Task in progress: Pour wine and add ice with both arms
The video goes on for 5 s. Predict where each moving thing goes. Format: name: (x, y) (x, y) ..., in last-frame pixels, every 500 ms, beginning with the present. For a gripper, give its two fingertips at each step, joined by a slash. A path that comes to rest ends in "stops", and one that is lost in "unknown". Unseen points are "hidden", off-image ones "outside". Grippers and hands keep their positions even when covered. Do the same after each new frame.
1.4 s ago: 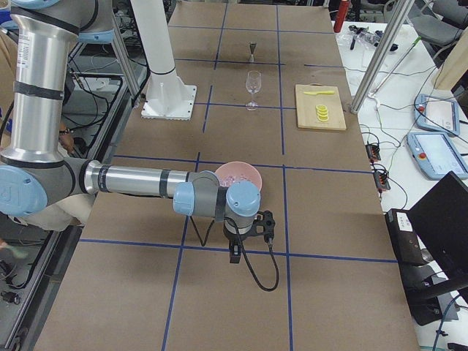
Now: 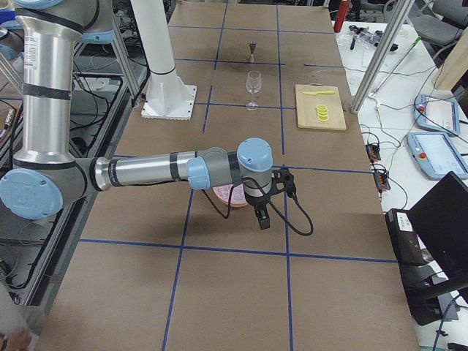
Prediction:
robot's left gripper: outside outside outside (269, 11)/(263, 16) (260, 24)/(257, 29) (254, 34)/(252, 40) (253, 42)/(251, 49) (252, 48)/(250, 55) (252, 52)/(250, 60) stops
robot's right gripper: (256, 201)/(263, 225) (260, 192)/(271, 213) (259, 193)/(270, 214) (257, 194)/(268, 216) (254, 196)/(264, 217) (252, 196)/(262, 217) (250, 197)/(260, 219) stops

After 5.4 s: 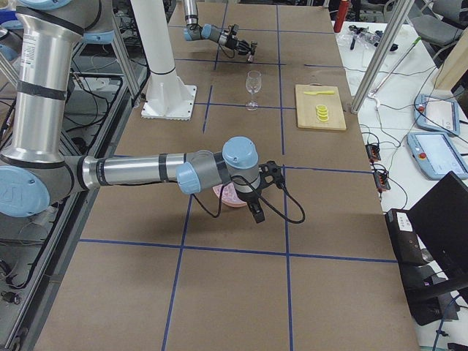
steel jigger: (252, 52) (253, 49) (254, 47) (254, 50) (255, 56) (255, 58) (254, 61) (254, 62) (255, 61) stops
robot's left gripper: (253, 56)/(252, 57) (253, 53)/(253, 54) (254, 50)/(253, 52) (256, 52)/(255, 55) (257, 59)/(255, 62) (257, 65)/(255, 68) (257, 67)/(256, 71) (258, 65)/(256, 69) (259, 64)/(257, 68) stops
robot's right gripper: (248, 197)/(258, 219) (249, 197)/(259, 219) (249, 197)/(259, 219) (248, 198)/(258, 220) (246, 200)/(256, 222) (245, 201)/(254, 223) (245, 202)/(254, 224) (244, 203)/(253, 226) stops

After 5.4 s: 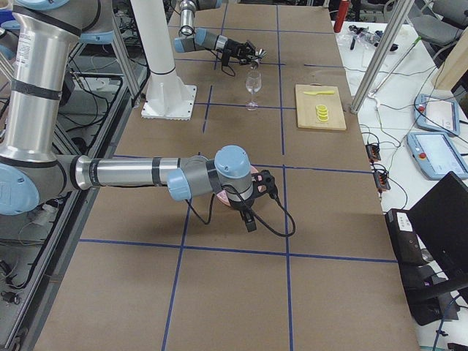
steel jigger: (258, 59) (260, 55) (263, 51) (261, 48) (258, 39) (255, 28) (254, 31) (255, 36) (255, 41) (255, 46) (254, 49)
robot's left gripper: (261, 60)/(260, 63) (264, 57)/(262, 60) (265, 52)/(264, 56) (264, 51)/(262, 55) (259, 43)/(257, 46) (256, 32)/(255, 35) (256, 35)/(255, 37) (255, 42)/(254, 43) (257, 48)/(256, 50) (256, 50)/(256, 52) (254, 53)/(253, 54)

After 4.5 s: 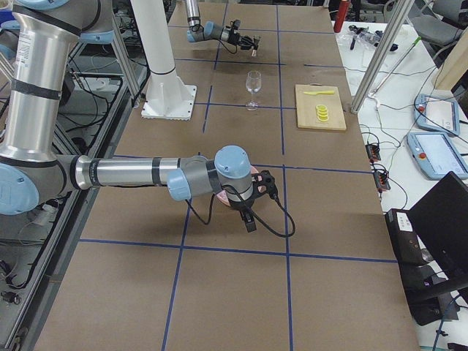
robot's left gripper: (256, 50)/(256, 52) (254, 53)/(253, 54) (253, 55)/(252, 57) (252, 56)/(251, 58) (252, 54)/(251, 58) (253, 44)/(251, 51) (254, 37)/(252, 44) (264, 36)/(260, 44) (280, 29)/(275, 39) (293, 3)/(288, 14) outside/(274, 4)

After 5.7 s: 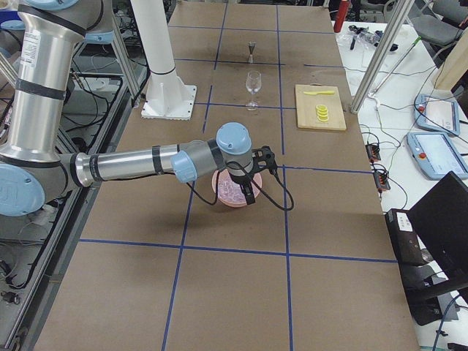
clear ice cube: (233, 190) (233, 190) (233, 190) (233, 190) (233, 187) (234, 176) (241, 147) (248, 116) (249, 90) (250, 70) (250, 71)
robot's right gripper: (243, 179)/(250, 201) (241, 164)/(246, 184) (238, 169)/(241, 186) (234, 177)/(237, 191) (234, 182)/(235, 189) (235, 172)/(236, 176) (239, 146)/(240, 150) (247, 114)/(248, 118) (248, 80)/(249, 83) (249, 68)/(250, 71) (250, 69)/(250, 72)

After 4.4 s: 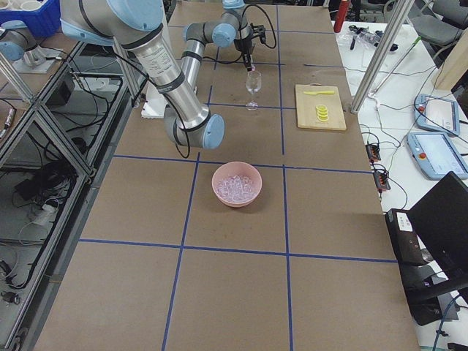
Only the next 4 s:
clear ice cube: (249, 70) (250, 70) (251, 73) (252, 77) (253, 82) (253, 86) stops
robot's right gripper: (250, 69)/(250, 72) (250, 69)/(250, 72) (252, 70)/(252, 74) (251, 66)/(253, 77) (261, 76)/(264, 88) (274, 119)/(281, 133) (263, 178)/(271, 198) (244, 212)/(247, 235) (237, 215)/(239, 239)

